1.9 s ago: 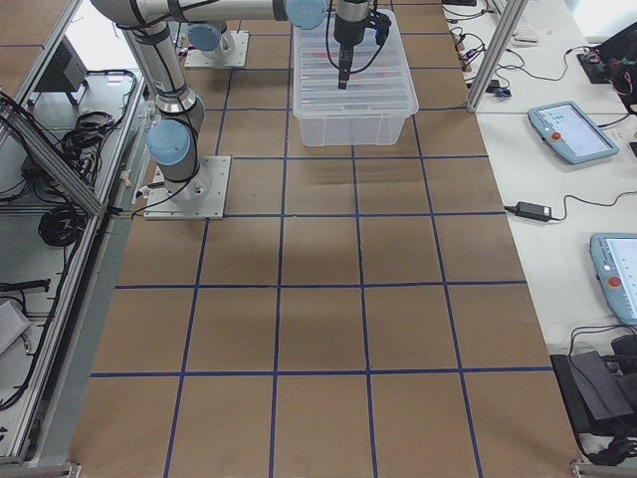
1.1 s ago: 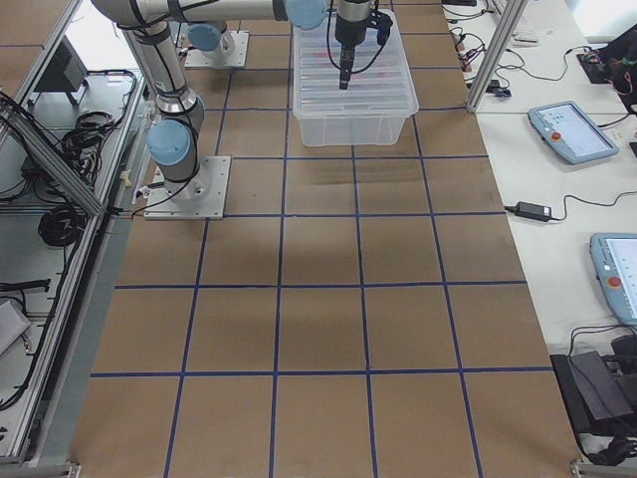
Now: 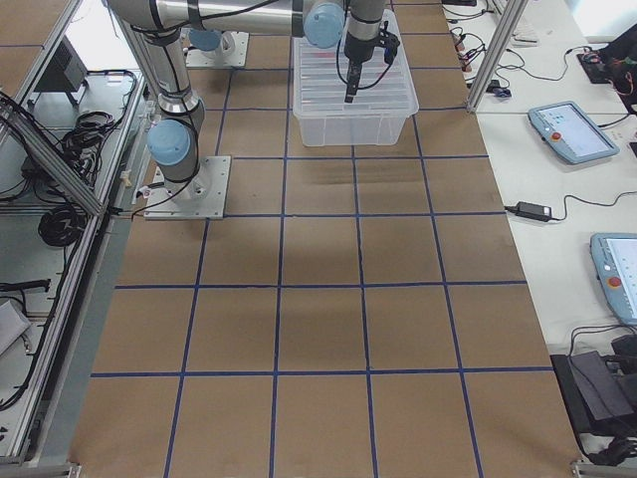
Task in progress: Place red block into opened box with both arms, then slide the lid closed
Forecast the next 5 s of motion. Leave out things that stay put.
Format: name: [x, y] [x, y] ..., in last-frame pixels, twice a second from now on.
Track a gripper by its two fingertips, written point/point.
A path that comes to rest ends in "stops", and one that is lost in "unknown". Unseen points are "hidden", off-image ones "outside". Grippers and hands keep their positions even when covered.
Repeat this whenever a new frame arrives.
clear plastic box lid: [352, 62] [352, 62] [352, 62] [352, 63] [352, 65] [353, 72] [354, 79] [354, 85] [354, 92] [353, 97] [353, 103]
robot's left gripper: outside outside outside outside/[341, 6] outside/[338, 11] [339, 8]/[335, 18] [340, 15]/[336, 26] [342, 21]/[338, 30] [347, 21]/[346, 25] [353, 2]/[352, 5] outside
robot's right gripper: [351, 82]/[348, 102] [362, 95]/[360, 114] [367, 106]/[365, 125] [364, 110]/[362, 129] [364, 113]/[363, 132] [367, 121]/[365, 140] [368, 129]/[368, 149] [370, 137]/[371, 157] [370, 143]/[372, 164] [370, 149]/[373, 170] [369, 157]/[373, 179]

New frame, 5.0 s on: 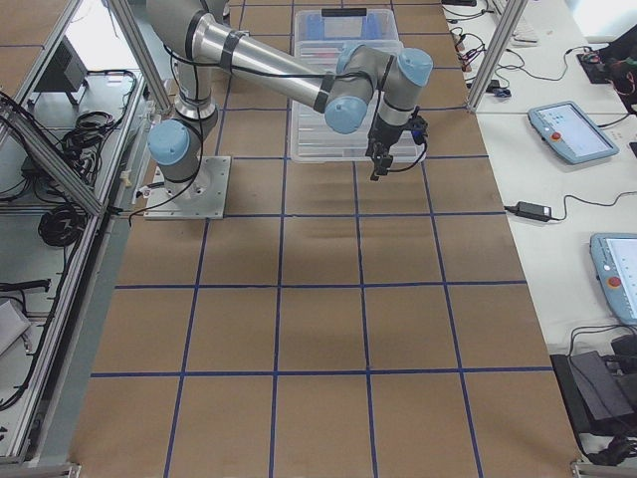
robot's left gripper: outside [351, 5]/[352, 9] [346, 24]/[347, 28] [345, 33]/[346, 37] [345, 37]/[346, 41] [344, 43]/[345, 47] [344, 51]/[345, 56] [349, 38]/[352, 49] [349, 8]/[353, 20] outside outside
robot's right gripper: [369, 157]/[373, 179] [369, 161]/[374, 184] [369, 163]/[374, 185] [371, 163]/[375, 186] [374, 157]/[378, 179] [379, 148]/[384, 170] [378, 144]/[382, 166] [379, 138]/[381, 161] [375, 132]/[378, 155] [376, 135]/[380, 158] [390, 152]/[396, 173]

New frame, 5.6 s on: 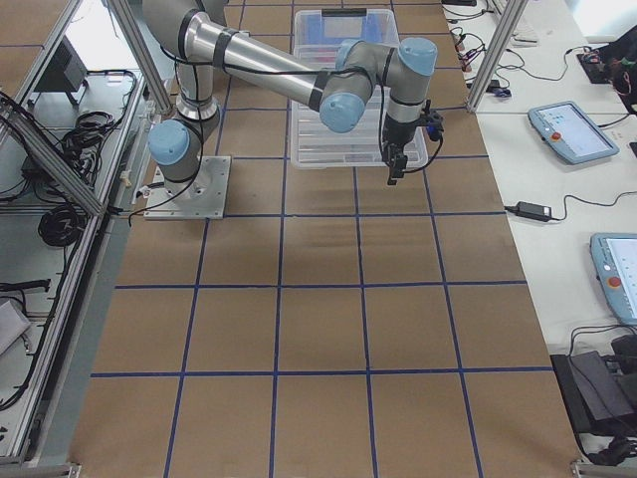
clear plastic box lid: [354, 108] [354, 108] [354, 106] [354, 100] [354, 89] [353, 74] [353, 67] stops
robot's right gripper: [386, 163]/[391, 185] [379, 171]/[384, 194] [373, 170]/[377, 193] [372, 163]/[374, 185] [373, 145]/[374, 166] [373, 129]/[371, 148] [372, 120]/[369, 139] [372, 118]/[369, 137] [376, 112]/[374, 132] [363, 85]/[361, 105] [351, 71]/[348, 91]

